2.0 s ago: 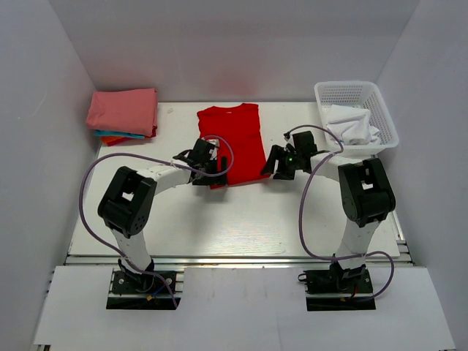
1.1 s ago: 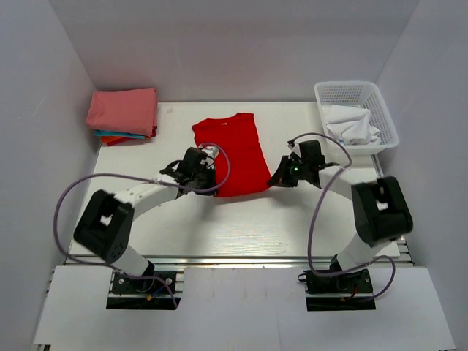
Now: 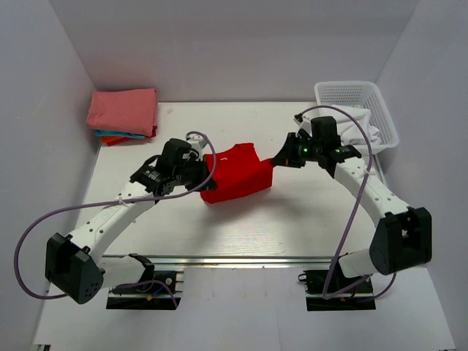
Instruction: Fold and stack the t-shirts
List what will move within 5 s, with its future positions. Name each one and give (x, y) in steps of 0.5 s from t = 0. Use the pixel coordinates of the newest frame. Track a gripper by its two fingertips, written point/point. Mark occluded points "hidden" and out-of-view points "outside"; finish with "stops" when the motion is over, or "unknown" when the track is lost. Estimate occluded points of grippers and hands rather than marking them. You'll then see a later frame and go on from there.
red t-shirt: (235, 174) (234, 173) (229, 169) (227, 167) (227, 167) (226, 166) (224, 165) (224, 165) (227, 167) (223, 166) (223, 166)
robot's left gripper: (216, 186)/(216, 186) (206, 173)/(206, 173) (198, 162)/(198, 162) (177, 156)/(197, 147) (195, 151)/(214, 146) (195, 160)/(212, 154) (192, 151)/(210, 145) (207, 168)/(224, 167) (210, 182)/(225, 181) (187, 169)/(208, 167) (182, 177)/(202, 172)
robot's right gripper: (271, 162)/(271, 162) (260, 145)/(260, 145) (252, 139)/(252, 139) (239, 131)/(253, 133) (242, 137)/(256, 137) (235, 156)/(247, 157) (236, 156)/(249, 156) (232, 138)/(244, 137) (228, 141)/(239, 144) (236, 134)/(249, 134) (259, 152)/(276, 149)

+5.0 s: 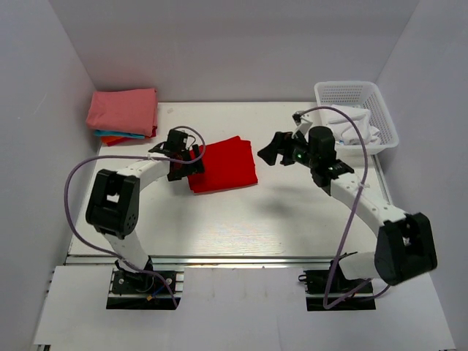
red t-shirt: (223, 166) (222, 164) (216, 157) (189, 132) (168, 106) (143, 103) (131, 106) (129, 110) (128, 110) (123, 110) (123, 112)
robot's left gripper: (182, 177)/(202, 172) (197, 168)/(202, 166) (195, 150)/(195, 150) (178, 114)/(178, 114) (154, 85)/(155, 85) (129, 83)/(129, 83) (109, 88)/(109, 88) (84, 93)/(107, 92) (106, 87)/(129, 83) (108, 119)/(125, 110) (105, 120)/(119, 110)
robot's right gripper: (259, 152)/(276, 149) (273, 151)/(292, 149) (278, 150)/(299, 149) (281, 149)/(303, 149) (280, 151)/(301, 151) (275, 145)/(296, 145) (267, 144)/(287, 144) (263, 142)/(282, 142) (260, 144)/(279, 143) (257, 146)/(276, 145) (257, 147)/(275, 146)

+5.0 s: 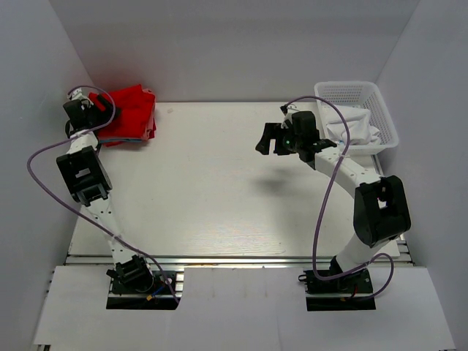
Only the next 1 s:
robot's left gripper: (106, 120)/(120, 110) (119, 100)/(139, 94) (173, 166)/(195, 163)
robot's right gripper: (257, 147)/(275, 147) (260, 152)/(278, 150) (271, 176)/(289, 175)

